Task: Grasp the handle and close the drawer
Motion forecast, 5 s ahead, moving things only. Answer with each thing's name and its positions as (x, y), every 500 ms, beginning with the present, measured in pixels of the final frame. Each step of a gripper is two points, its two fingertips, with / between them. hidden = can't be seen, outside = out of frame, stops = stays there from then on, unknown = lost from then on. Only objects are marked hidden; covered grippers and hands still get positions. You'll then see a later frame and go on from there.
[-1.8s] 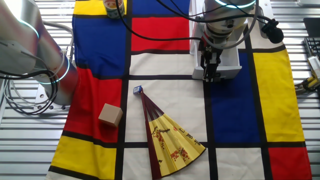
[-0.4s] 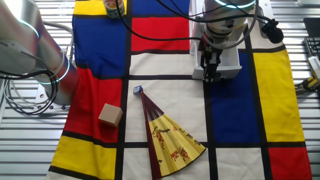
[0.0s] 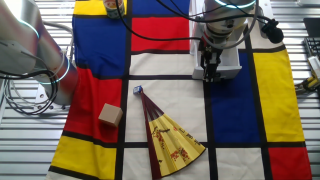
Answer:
black two-finger gripper: (207, 82)/(210, 78) (208, 80)/(210, 77) (207, 73)/(210, 70) (205, 68)/(209, 66) (205, 67)/(209, 65) (204, 67)/(209, 66) (203, 68)/(208, 67) (204, 69)/(209, 68) (204, 69)/(209, 69) (204, 69)/(209, 69) (209, 78)/(215, 80)

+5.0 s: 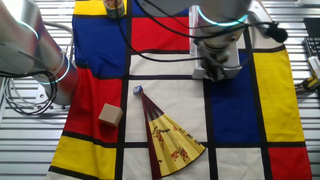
black two-finger gripper: (209, 78)/(215, 80) (226, 85)/(235, 87) (222, 87)/(230, 89) (217, 87)/(226, 90) (215, 85)/(226, 86) (215, 84)/(226, 83) (216, 84)/(226, 82) (221, 81)/(231, 79) (221, 81)/(232, 79) (217, 82)/(227, 80) (215, 82)/(226, 80)

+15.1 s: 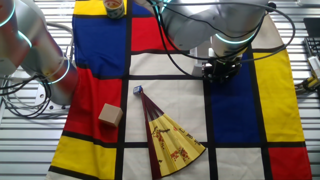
white drawer with black knob: (215, 55) (215, 53) (215, 52) (215, 51) (215, 50) (215, 49) (214, 47) (214, 46) stops
black two-finger gripper: (213, 81)/(221, 80) (213, 80)/(221, 78) (212, 78)/(220, 77) (212, 77)/(220, 76) (212, 76)/(220, 75) (212, 74)/(220, 73) (211, 73)/(219, 72) (211, 72)/(219, 71) (211, 70)/(219, 69) stops

